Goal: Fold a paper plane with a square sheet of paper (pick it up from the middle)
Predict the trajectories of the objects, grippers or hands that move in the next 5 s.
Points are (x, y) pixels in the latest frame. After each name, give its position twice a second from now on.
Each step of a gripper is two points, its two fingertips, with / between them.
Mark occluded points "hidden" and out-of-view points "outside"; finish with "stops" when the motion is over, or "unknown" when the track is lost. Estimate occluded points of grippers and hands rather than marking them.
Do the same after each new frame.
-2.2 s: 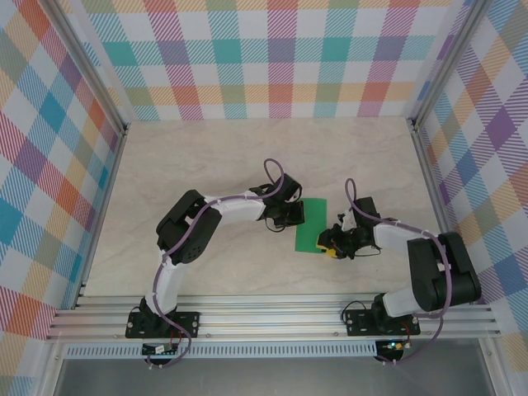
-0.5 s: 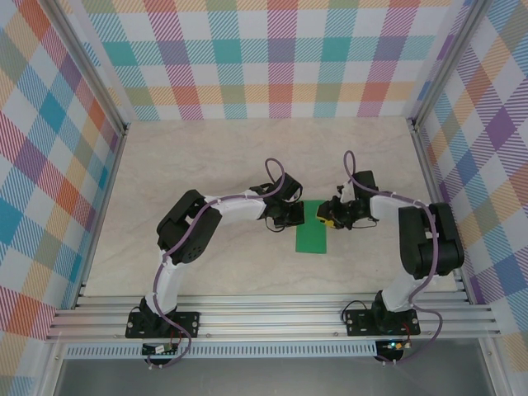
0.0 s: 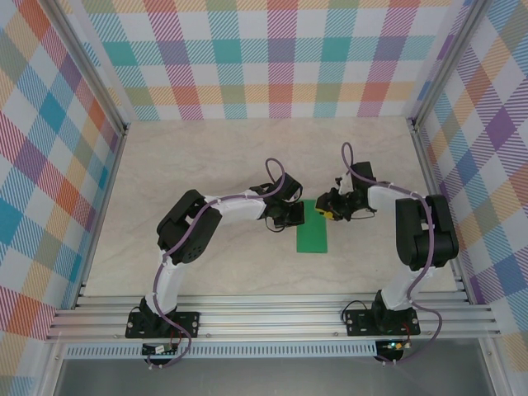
robot's left gripper: (301, 223)/(301, 223) (301, 223)/(301, 223) (301, 223)/(301, 223) (301, 223)/(301, 223) (301, 223)/(301, 223) (301, 223)/(301, 223) (301, 223)/(301, 223) (301, 223)/(301, 223) (291, 225)/(298, 224) (284, 228)/(294, 226) (287, 229)/(297, 226)
robot's right gripper: (315, 209)/(320, 213) (314, 205)/(319, 209) (313, 193)/(318, 197) (314, 196)/(319, 200) (315, 213)/(321, 218) (316, 224)/(322, 228) (315, 236)/(321, 240) (315, 245)/(321, 250) (320, 228)/(330, 233) (319, 229)/(330, 235) (315, 230)/(325, 236)

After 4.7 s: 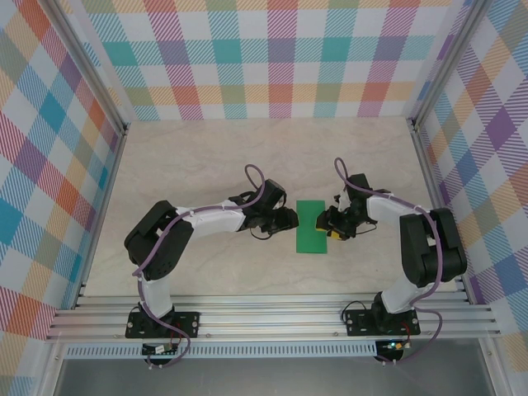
robot's left gripper: (286, 228)/(296, 225) (287, 230)/(296, 227) (286, 231)/(296, 228) (287, 234)/(298, 231) (289, 237)/(299, 234) (290, 238)/(300, 235) (292, 238)/(301, 235) (293, 238)/(300, 235) (297, 238)/(304, 236) stops

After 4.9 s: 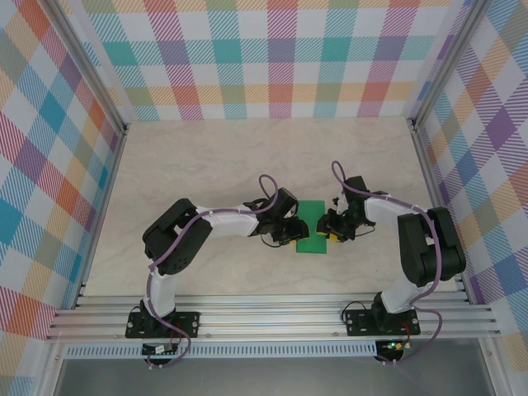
robot's left gripper: (300, 239)/(307, 237) (301, 238)/(306, 237) (306, 224)/(311, 222) (305, 220)/(310, 217) (308, 218)/(313, 215) (308, 217)/(312, 215) (308, 217)/(312, 215) (298, 219)/(307, 214) (289, 219)/(298, 215) (296, 224)/(303, 222) (300, 229)/(306, 227)
robot's right gripper: (317, 233)/(326, 237) (318, 229)/(328, 233) (321, 233)/(334, 238) (305, 247)/(321, 245) (302, 248)/(320, 242) (305, 242)/(316, 238) (310, 239)/(313, 237) (310, 235)/(310, 235) (313, 232)/(314, 232) (315, 230)/(317, 231) (317, 228)/(319, 228)

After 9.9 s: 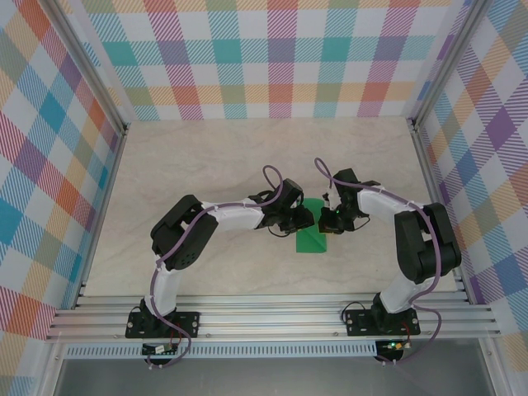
robot's right gripper: (321, 232)/(323, 232) (322, 232)/(324, 233) (321, 232)/(323, 233) (320, 232)/(323, 233) (321, 234)/(323, 234) (321, 234)/(323, 234) (320, 232)/(327, 233) (316, 236)/(319, 237) (313, 244)/(316, 245) (318, 244)/(321, 245) (320, 247)/(324, 248)

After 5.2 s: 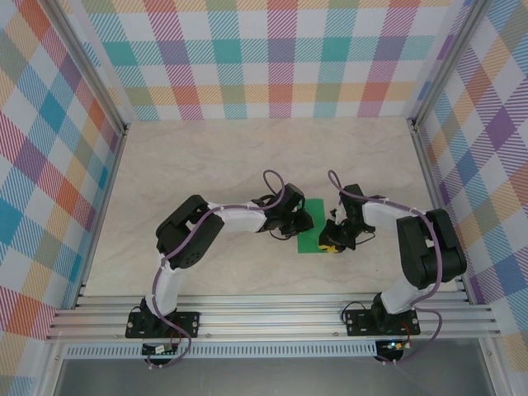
robot's left gripper: (308, 229)/(311, 227) (308, 229)/(312, 228) (309, 230)/(313, 228) (311, 219)/(319, 217) (317, 229)/(324, 227) (317, 235)/(325, 232) (317, 236)/(324, 234) (314, 238)/(320, 236) (313, 237)/(319, 236) (306, 230)/(312, 228) (295, 223)/(302, 221)
robot's right gripper: (320, 247)/(324, 249) (323, 250)/(326, 252) (325, 251)/(327, 252) (325, 251)/(326, 252) (325, 251)/(326, 252) (325, 251)/(326, 252) (325, 251)/(327, 252) (325, 245)/(327, 247) (331, 250)/(333, 251) stops

